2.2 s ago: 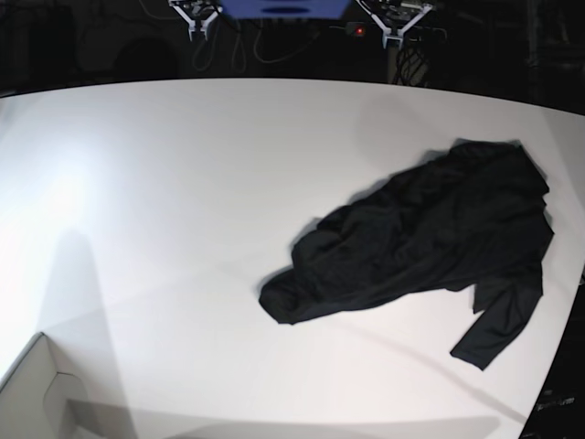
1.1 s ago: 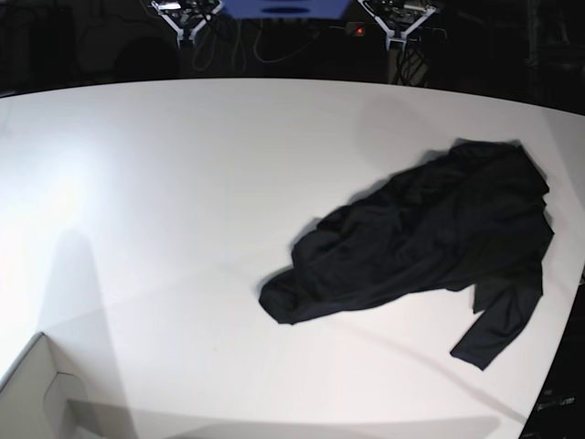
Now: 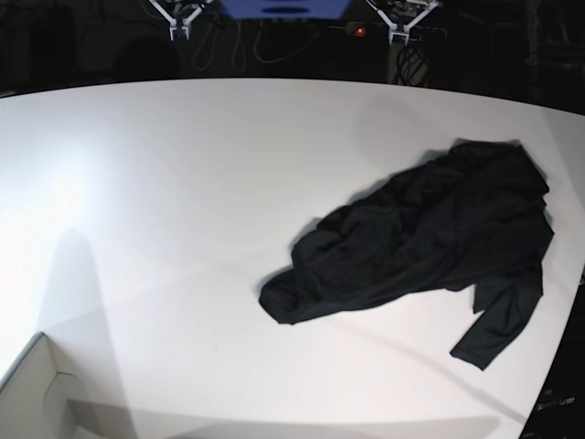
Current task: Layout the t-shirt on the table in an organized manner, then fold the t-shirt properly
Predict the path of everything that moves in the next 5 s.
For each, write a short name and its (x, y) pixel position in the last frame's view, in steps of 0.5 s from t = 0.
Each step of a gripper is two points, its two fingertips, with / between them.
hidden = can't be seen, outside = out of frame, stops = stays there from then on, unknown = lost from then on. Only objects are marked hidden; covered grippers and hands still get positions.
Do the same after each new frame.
robot's left gripper: (389, 2)/(389, 2) (389, 7)/(389, 7) (397, 6)/(396, 6) (432, 31)/(431, 31) (444, 56)/(444, 56) (472, 88)/(471, 88) (491, 118)/(475, 119) (481, 125)/(465, 127) (510, 128)/(494, 131) (521, 124)/(506, 129) (524, 124)/(509, 130)
robot's right gripper: (191, 1)/(190, 1) outside (190, 1)/(188, 1) (178, 8)/(177, 8) (151, 35)/(149, 35) (142, 58)/(140, 58) (154, 107)/(153, 107) (264, 192)/(248, 197) (303, 256)/(269, 270) (316, 285)/(286, 297) (306, 278)/(289, 284)

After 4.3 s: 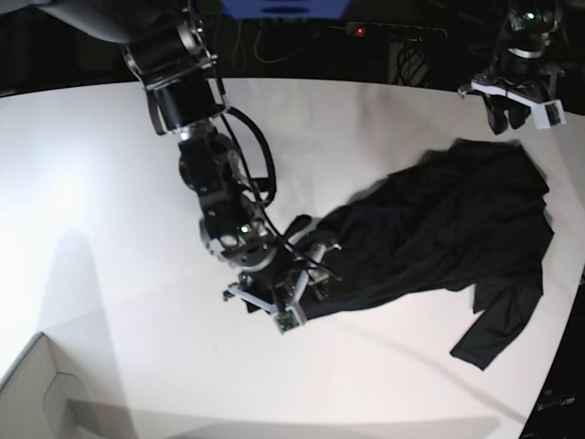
black long-sleeved t-shirt: (437, 241) (438, 241) (439, 241) (416, 231) (399, 224) (373, 222) (367, 222) stops
robot's left gripper: (509, 125)/(494, 129) (524, 125)/(509, 130) (524, 129)/(510, 134) (528, 142)/(513, 147) (565, 168)/(537, 184) (511, 169)/(482, 182) (481, 196)/(453, 208) (473, 187)/(445, 198) (444, 136)/(415, 145) (442, 166)/(411, 174) (451, 206)/(418, 214)
robot's right gripper: (317, 291)/(286, 304) (311, 278)/(282, 289) (295, 305)/(294, 305) (248, 233)/(247, 233) (212, 206)/(211, 206) (160, 233)/(159, 233) (162, 219)/(161, 219) (160, 219)/(159, 219) (159, 220)/(158, 220) (159, 215)/(158, 215) (156, 201)/(155, 201)

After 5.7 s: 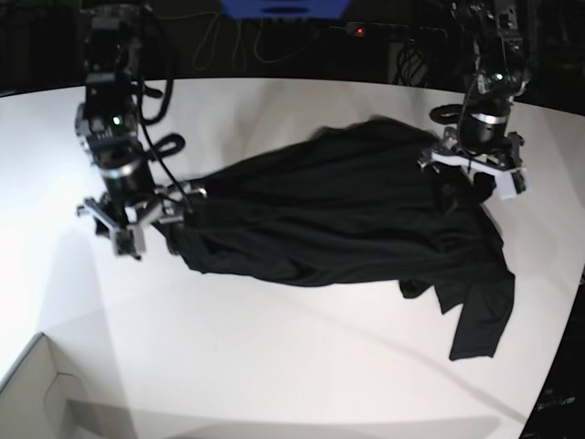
black long-sleeved t-shirt: (365, 219) (365, 219) (346, 227) (308, 251) (277, 261) (272, 259) (272, 257) (269, 260) (270, 275) (270, 287) (274, 290)
robot's left gripper: (473, 199)/(441, 207) (481, 175)/(449, 184) (482, 178)/(451, 187) (485, 189)/(453, 198) (477, 216)/(448, 228) (428, 251)/(400, 261) (390, 270)/(388, 270) (405, 339)/(404, 339) (407, 396)/(406, 396) (414, 426)/(413, 427) (484, 324)/(483, 324)
robot's right gripper: (170, 246)/(137, 249) (211, 256)/(184, 265) (195, 275)/(194, 276) (124, 369)/(123, 369) (100, 341)/(99, 341) (108, 309)/(106, 309) (104, 300)/(103, 300) (84, 326)/(83, 326) (78, 344)/(76, 344) (40, 349)/(38, 349) (38, 346)/(37, 346)

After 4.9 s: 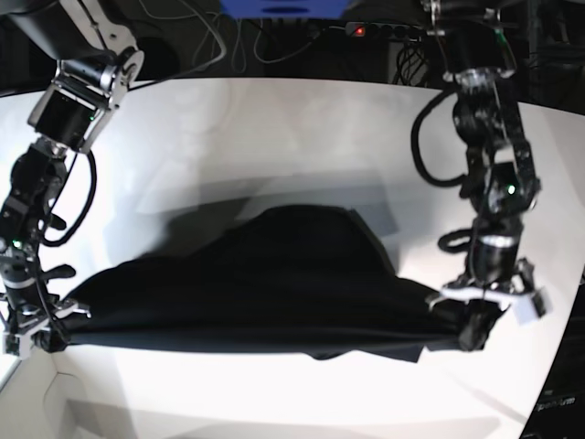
black long-sleeved t-shirt: (269, 294) (287, 276) (305, 257) (306, 250) (320, 239) (346, 223) stops
robot's left gripper: (466, 346)/(464, 347) (523, 255)/(522, 256) (540, 244)/(539, 245) (550, 238)/(549, 239) (549, 226)/(548, 227) (534, 243)/(533, 244) (534, 255)/(533, 256) (516, 251)/(515, 252) stops
robot's right gripper: (41, 341)/(40, 340) (54, 327)/(52, 327) (69, 330)/(67, 329) (71, 312)/(69, 312) (73, 306)/(71, 306) (72, 307)/(71, 306) (74, 305)/(72, 305) (76, 302)/(74, 302) (76, 301)/(75, 301) (79, 298)/(77, 298) (80, 297)/(79, 297)

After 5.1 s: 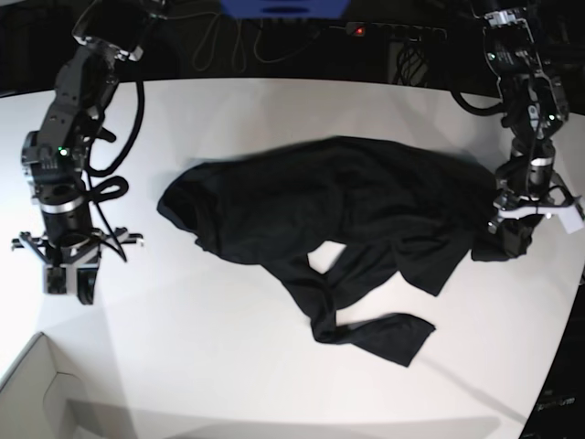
black long-sleeved t-shirt: (344, 223) (344, 223) (344, 223) (344, 223) (344, 223) (343, 224) (335, 231) (325, 245) (327, 235) (335, 210) (335, 209)
robot's left gripper: (513, 253)/(512, 253) (513, 253)/(512, 254) (513, 253)/(512, 254) (513, 252)/(512, 252) (515, 244)/(514, 244) (515, 244)/(514, 244) (515, 242)/(514, 243) (556, 260)/(555, 261) (556, 233)/(555, 234) (533, 200)/(532, 201) (515, 187)/(514, 188)
robot's right gripper: (84, 297)/(83, 297) (84, 297)/(82, 297) (87, 293)/(85, 293) (112, 283)/(110, 283) (209, 244)/(183, 251) (218, 235)/(194, 241) (193, 266)/(191, 267) (150, 307)/(147, 308) (140, 263)/(137, 263) (157, 200)/(155, 201) (159, 193)/(157, 193)

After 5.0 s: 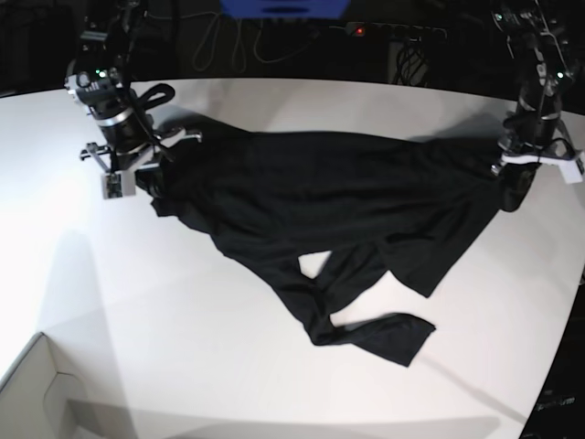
black long-sleeved t-shirt: (335, 209) (337, 206) (340, 202) (344, 200) (347, 198) (353, 200) (361, 201) stops
robot's left gripper: (515, 187)/(514, 188) (544, 173)/(543, 174) (528, 180)/(515, 188) (480, 257)/(463, 262) (448, 249)/(439, 253) (512, 231)/(512, 231) (539, 255)/(529, 262) (565, 184)/(544, 197) (564, 135)/(548, 151) (562, 140)/(546, 156) (551, 151)/(550, 152)
robot's right gripper: (159, 193)/(157, 193) (158, 195)/(156, 196) (157, 196)/(155, 196) (139, 194)/(136, 194) (138, 194)/(135, 194) (136, 200)/(134, 200) (136, 209)/(134, 209) stops

